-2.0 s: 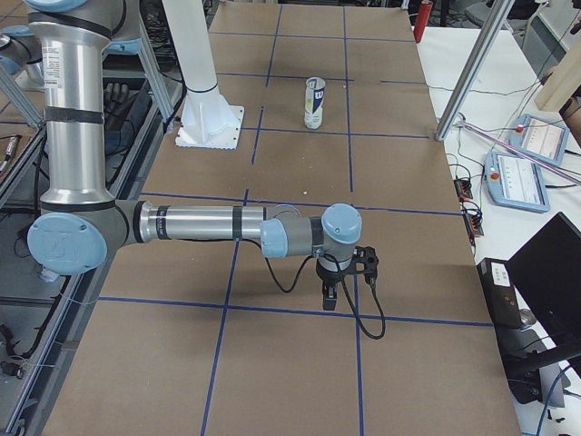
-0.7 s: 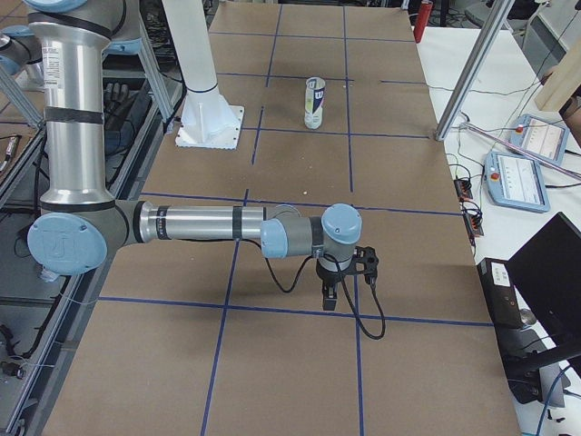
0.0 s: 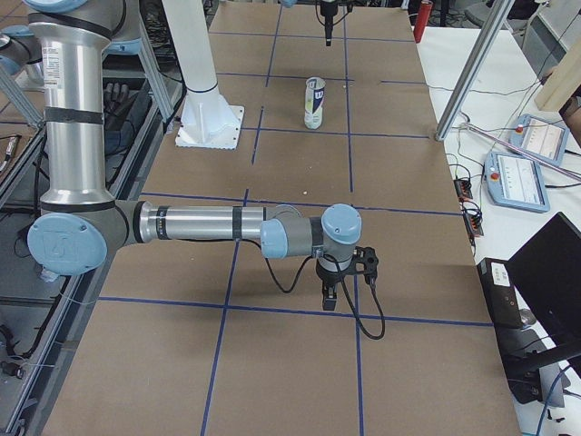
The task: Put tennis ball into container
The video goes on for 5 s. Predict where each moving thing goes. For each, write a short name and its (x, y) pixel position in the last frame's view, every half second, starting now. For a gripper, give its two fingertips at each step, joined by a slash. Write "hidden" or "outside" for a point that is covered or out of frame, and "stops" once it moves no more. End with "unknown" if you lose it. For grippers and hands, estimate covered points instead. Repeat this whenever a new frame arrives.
left gripper: (328, 46)/(328, 41) (324, 64)/(324, 58) (320, 81)/(320, 75) (317, 91)/(317, 85) (316, 93)/(316, 87) (315, 94)/(315, 89) (315, 94)/(315, 89) (319, 78)/(319, 73) (325, 55)/(325, 51) (321, 59)/(321, 54) (318, 62)/(318, 56)

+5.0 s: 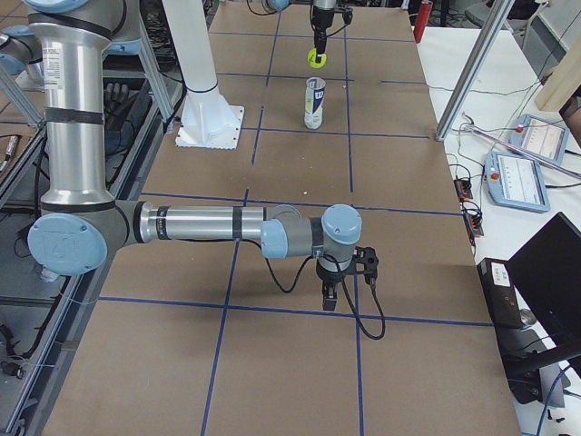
yellow tennis ball: (317, 58) (317, 71) (316, 79) (315, 88) stops
left gripper: (318, 62)/(318, 56) (318, 73)/(318, 68) (317, 71)/(316, 65) (315, 68)/(315, 62) (331, 53)/(331, 47) outside outside outside outside outside outside

